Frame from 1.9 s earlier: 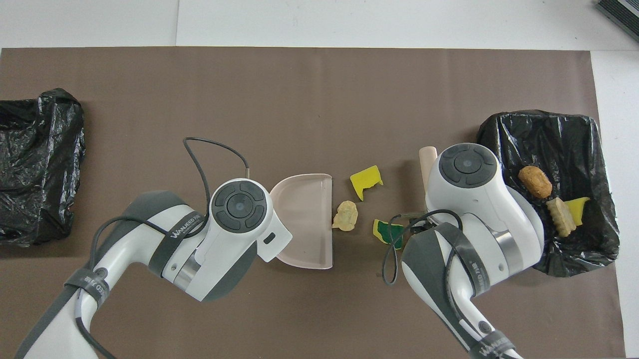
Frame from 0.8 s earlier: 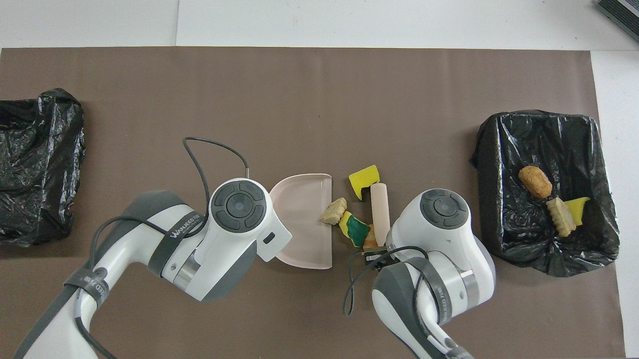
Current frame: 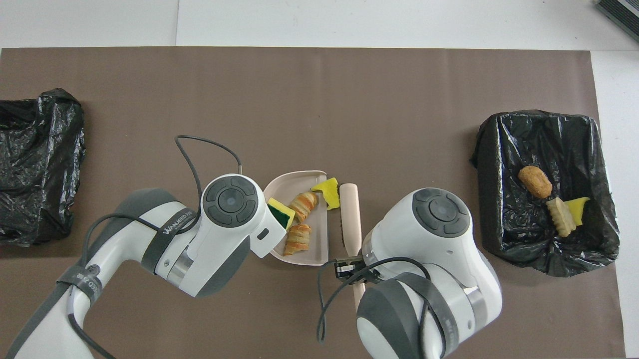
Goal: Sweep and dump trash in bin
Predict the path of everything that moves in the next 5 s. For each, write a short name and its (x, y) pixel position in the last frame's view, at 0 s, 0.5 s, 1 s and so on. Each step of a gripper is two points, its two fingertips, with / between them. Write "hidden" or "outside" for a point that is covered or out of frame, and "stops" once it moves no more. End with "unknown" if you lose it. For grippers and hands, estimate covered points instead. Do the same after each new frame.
beige dustpan: (281, 218) (270, 207) (270, 207) (267, 206) (249, 195) (201, 163) (79, 144) (9, 149) hidden hidden hidden
beige hand brush: (354, 247) (393, 224) (339, 241) (323, 253) (348, 271) (334, 295) (330, 295) (328, 290) stops
yellow sponge scrap: (327, 192) (323, 185) (306, 186) (287, 192) (276, 180) (228, 149) (106, 129) (12, 136) (3, 146) (4, 157) (6, 168)
green and yellow sponge: (281, 212) (267, 204) (267, 204) (262, 207) (244, 199) (190, 171) (68, 160) hidden hidden hidden hidden
croissant piece: (304, 204) (289, 193) (287, 191) (270, 193) (254, 183) (206, 153) (83, 137) hidden hidden hidden hidden
croissant piece: (297, 239) (288, 227) (288, 226) (286, 227) (270, 215) (223, 187) (109, 171) (14, 175) (5, 186) (7, 199) (9, 211)
robot's left gripper: (244, 223)/(244, 210) (232, 216)/(231, 203) (232, 216)/(231, 203) (231, 216)/(230, 202) (220, 205)/(219, 192) (157, 174)/(156, 159) (18, 166)/(15, 150) outside outside outside outside
robot's right gripper: (361, 278)/(351, 279) (408, 246)/(397, 249) (346, 261)/(337, 263) (333, 276)/(323, 279) (361, 309)/(349, 310) (338, 330)/(327, 330) (335, 320)/(325, 319) (333, 316)/(323, 316) (336, 314)/(319, 314) (357, 273)/(319, 275) (422, 201)/(382, 200)

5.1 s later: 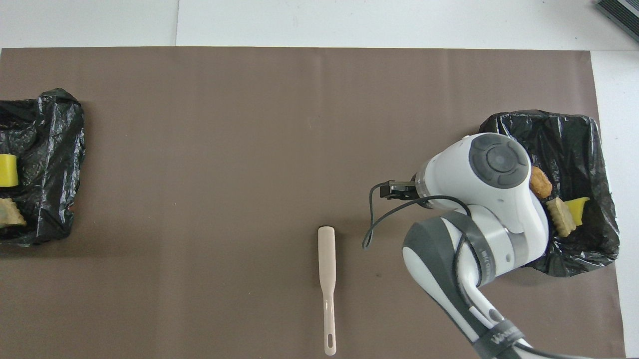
beige dustpan: hidden (11, 123) (105, 104) (222, 107) (290, 119) (317, 131) stops
robot's left gripper: outside outside (65, 126)/(57, 110) (207, 144)/(195, 135) (287, 150)/(274, 148) (319, 158)/(306, 157) (319, 162)/(307, 162) (317, 151)/(281, 149) (259, 136)/(218, 131) (171, 157)/(120, 145) (121, 188)/(63, 178)
robot's right gripper: (431, 196)/(391, 193) (476, 171)/(435, 163) (561, 173)/(509, 165) (585, 176)/(531, 168) (589, 176)/(534, 168) (589, 177)/(534, 169) (602, 181)/(548, 171) stops

